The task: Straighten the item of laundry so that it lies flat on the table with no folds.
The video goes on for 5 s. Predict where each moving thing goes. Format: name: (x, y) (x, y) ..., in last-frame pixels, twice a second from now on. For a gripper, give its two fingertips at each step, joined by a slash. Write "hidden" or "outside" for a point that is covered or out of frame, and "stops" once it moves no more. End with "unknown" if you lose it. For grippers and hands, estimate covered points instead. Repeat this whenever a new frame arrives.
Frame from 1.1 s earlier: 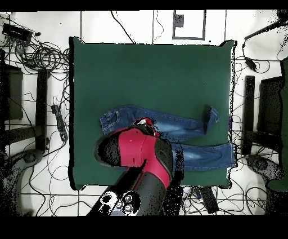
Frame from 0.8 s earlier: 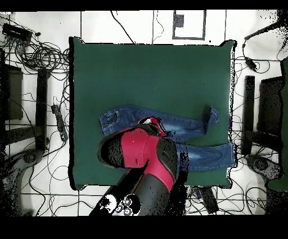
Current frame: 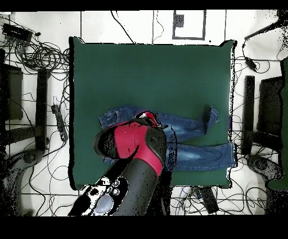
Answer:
gripper: (162, 116)/(168, 124) (155, 119)/(161, 127) (141, 119)/(146, 126) (121, 118)/(126, 126) (113, 125)/(116, 133) (114, 125)/(117, 133) (114, 123)/(117, 131) (114, 123)/(116, 131) stops

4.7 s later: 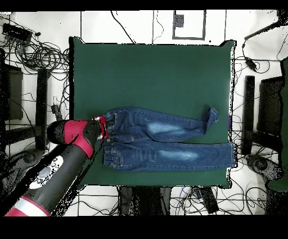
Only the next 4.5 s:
blue jeans: (162, 142) (162, 142) (159, 141) (152, 140) (149, 139) stops
gripper: (113, 123)/(115, 131) (112, 123)/(114, 131) (110, 123)/(111, 131) (100, 126)/(101, 134) (96, 126)/(97, 134) (94, 126)/(95, 134) (104, 112)/(106, 121) (140, 104)/(141, 113) (172, 109)/(174, 118) (170, 114)/(173, 123)

